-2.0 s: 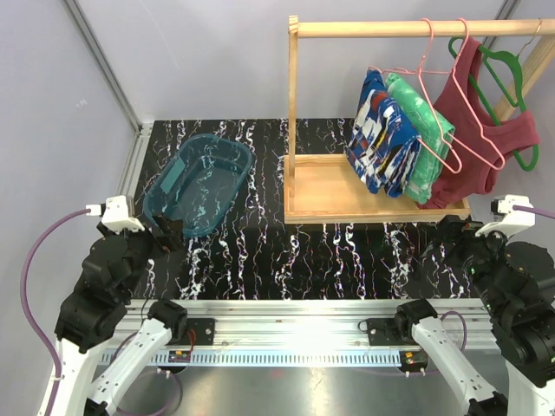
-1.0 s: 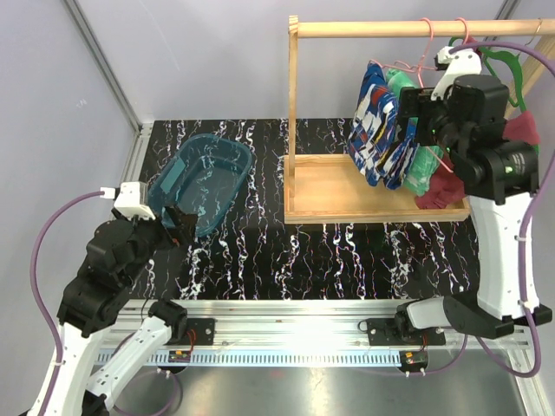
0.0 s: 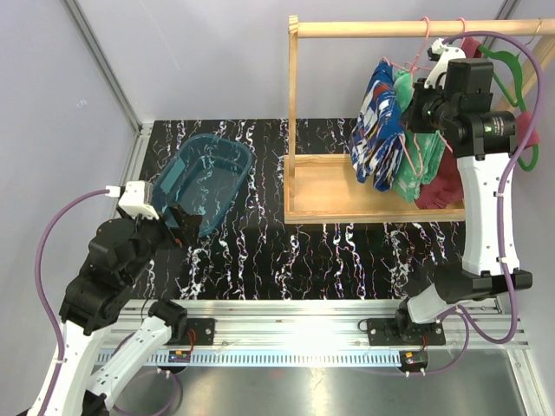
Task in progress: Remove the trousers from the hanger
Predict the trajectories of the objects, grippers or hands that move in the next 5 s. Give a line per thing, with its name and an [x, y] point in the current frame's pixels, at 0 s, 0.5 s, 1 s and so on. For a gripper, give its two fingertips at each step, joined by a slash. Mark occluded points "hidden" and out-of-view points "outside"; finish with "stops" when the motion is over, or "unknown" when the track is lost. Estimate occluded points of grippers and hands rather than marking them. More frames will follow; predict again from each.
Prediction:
blue patterned trousers: [378, 128] [375, 135] [370, 128] [392, 200] [412, 212] [402, 207] [400, 198] [361, 197] [293, 178] [197, 178] [122, 179]
pink wire hanger: [408, 101] [408, 92] [408, 100] [431, 180] [445, 190] [446, 188] [442, 186] [407, 189] [373, 206] [376, 205] [380, 201]
robot's left gripper: [169, 215]/[201, 215] [175, 205]/[207, 206] [245, 179]/[274, 191] [354, 207]/[383, 240] [396, 210]/[426, 242] [408, 214]/[427, 234] [411, 210]/[417, 215] [367, 195]/[367, 195] [274, 155]/[275, 155] [171, 141]/[171, 141] [131, 157]/[131, 157]
robot's right gripper: [404, 118]/[404, 118] [404, 98]/[404, 98] [403, 113]/[403, 113] [425, 188]/[425, 188] [435, 199]/[435, 199] [437, 196]/[437, 196] [435, 194]/[435, 194] [400, 201]/[400, 201] [376, 222]/[376, 222] [382, 218]/[382, 218] [387, 215]/[387, 215]

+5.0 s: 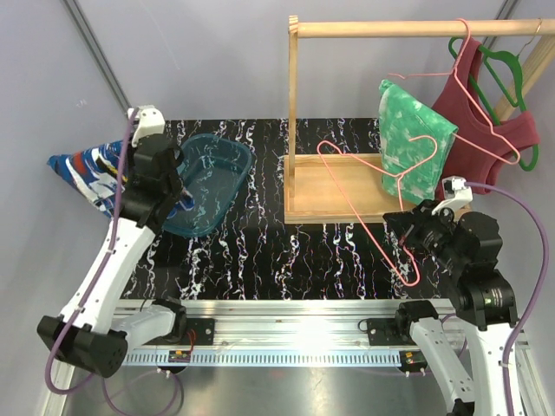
blue patterned trousers: [119, 179] [159, 178] [193, 178] [202, 180] [204, 180] stops
pink wire hanger: [380, 201] [380, 202] [381, 202] [388, 196] [405, 177] [407, 167] [402, 164] [404, 151] [410, 100] [372, 89] [386, 94]
robot's left gripper: [126, 154]/[127, 154] [176, 164]/[176, 164] [205, 150]/[205, 150] [220, 156]/[227, 160] [210, 165]/[235, 171] [216, 159]/[244, 161] [223, 167]/[241, 162] [220, 178]/[238, 172] [192, 148]/[220, 136] [169, 182]/[202, 175] [161, 193]/[195, 188]
robot's right gripper: [387, 215]/[387, 215] [388, 217]/[388, 217] [388, 218]/[388, 218] [393, 213]/[393, 213] [411, 196]/[411, 196] [414, 185]/[414, 185] [409, 182]/[409, 182] [409, 172]/[409, 172] [420, 115]/[420, 115] [381, 110]/[381, 110] [373, 122]/[413, 115]

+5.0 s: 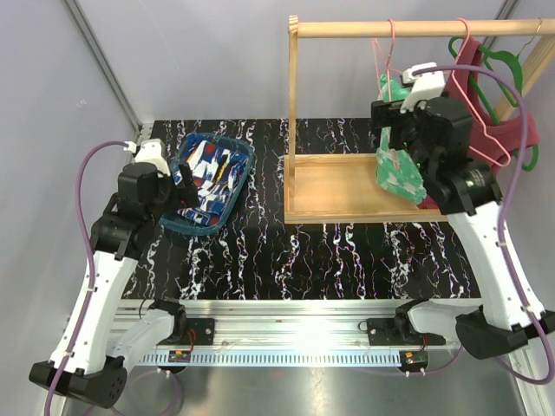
green tie-dye trousers: [404, 141] [406, 137] [408, 133] [406, 133] [407, 124] [424, 130] [429, 192] [417, 202] [411, 193] [393, 214] [314, 159]
pink wire hanger: [386, 94] [378, 92] [372, 91] [379, 97] [378, 90] [381, 93] [374, 95] [381, 95] [375, 97] [371, 96] [382, 82]
pink wire hanger: [451, 100] [447, 100] [444, 100] [437, 100] [448, 87] [468, 97] [475, 189] [463, 197] [460, 196] [431, 193] [405, 201]
robot's left gripper: [161, 193]/[195, 188] [165, 193]/[198, 190] [171, 195]/[204, 194] [175, 196]/[208, 195] [203, 191]/[234, 196] [274, 169]/[303, 192] [395, 197]/[424, 240] [409, 210]/[434, 247] [409, 210]/[430, 236] [396, 216]/[397, 216] [309, 148]/[310, 149]
robot's right gripper: [374, 122]/[413, 115] [471, 97]/[519, 108] [446, 118]/[459, 118] [431, 117]/[431, 117] [441, 104]/[441, 104] [455, 110]/[455, 110] [462, 199]/[462, 199] [447, 211]/[447, 211] [444, 212]/[444, 212] [427, 205]/[427, 205] [401, 218]/[401, 218]

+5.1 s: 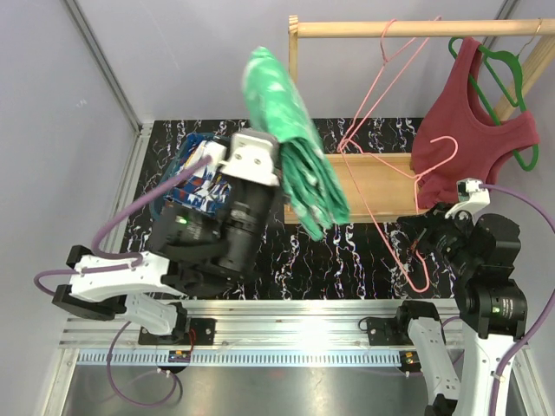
green tie-dye trousers: [295, 143] [189, 147] [153, 162] [153, 171] [165, 170] [182, 170] [198, 172] [202, 172] [204, 173] [206, 175] [208, 176]
pink wire hanger: [385, 78] [380, 86] [375, 97] [375, 95] [370, 92] [372, 89] [371, 93] [372, 94] stops
pink wire hanger: [401, 204] [412, 203] [440, 201] [472, 200] [485, 203] [495, 203] [481, 180] [476, 176] [471, 173] [466, 169] [461, 159]
robot's left gripper: [278, 132]/[279, 133] [139, 108]/[140, 108] [154, 142]/[154, 142] [129, 143]/[129, 143] [192, 150]/[192, 150] [213, 153]/[214, 153] [229, 154]/[229, 155] [235, 165]/[241, 166] [222, 143]/[251, 146] [189, 165]/[212, 159] [200, 170]/[213, 167]
robot's right gripper: [401, 219]/[401, 219] [408, 217]/[408, 217] [429, 226]/[429, 226] [462, 228]/[462, 228] [476, 236]/[476, 236] [483, 232]/[483, 232] [471, 204]/[471, 204] [467, 199]/[467, 199] [461, 197]/[461, 197] [457, 193]/[457, 193] [457, 183]/[457, 183]

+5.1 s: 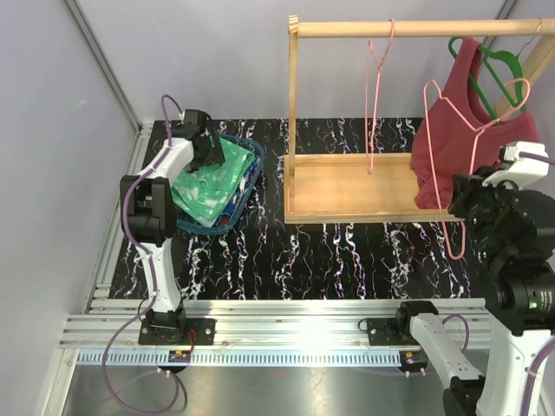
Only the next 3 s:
pink wire hanger: [460, 157] [439, 113] [417, 88] [416, 96] [412, 97] stops
robot's left gripper: [198, 170]/[219, 164] [177, 156]/[205, 146] [131, 185]/[166, 174] [122, 201]/[160, 190] [122, 226]/[160, 219] [122, 239]/[159, 233] [124, 237]/[162, 231]
robot's right gripper: [457, 176]/[457, 176] [443, 117]/[443, 117] [413, 111]/[413, 111] [410, 133]/[449, 132] [427, 211]/[468, 212] [422, 238]/[462, 240] [420, 229]/[459, 231]

